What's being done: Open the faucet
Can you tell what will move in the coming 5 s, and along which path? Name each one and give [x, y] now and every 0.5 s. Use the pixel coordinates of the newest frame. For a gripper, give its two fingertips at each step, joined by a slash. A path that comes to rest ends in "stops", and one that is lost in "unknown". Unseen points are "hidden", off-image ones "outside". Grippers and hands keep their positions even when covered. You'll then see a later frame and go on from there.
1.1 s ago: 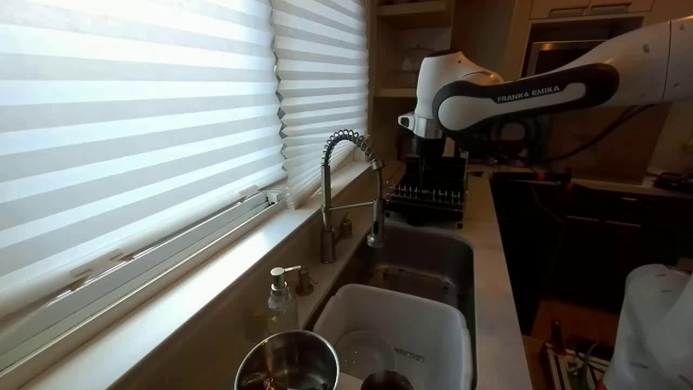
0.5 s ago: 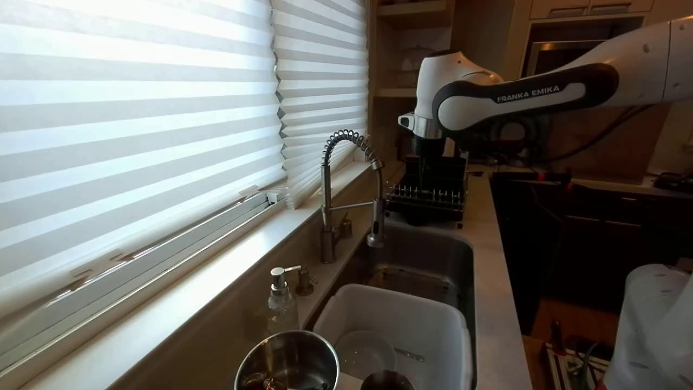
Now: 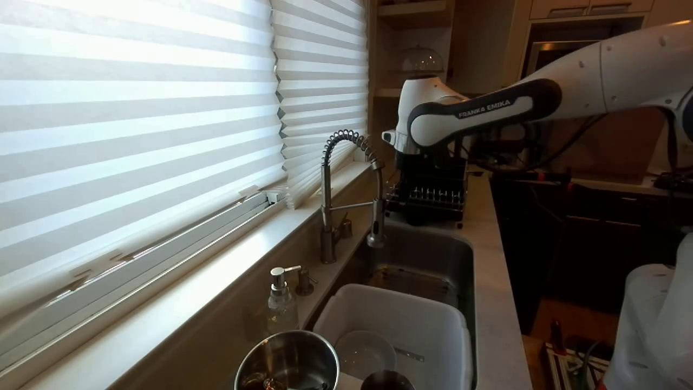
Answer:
gripper: [403, 194]/[402, 210] [381, 197]/[377, 210] [377, 199]/[372, 211] [366, 201]/[360, 213] [358, 205]/[350, 217] [351, 207]/[343, 219] [350, 206]/[343, 217] [352, 204]/[344, 216] [359, 194]/[352, 205] [384, 188]/[379, 195] [408, 181]/[409, 183]

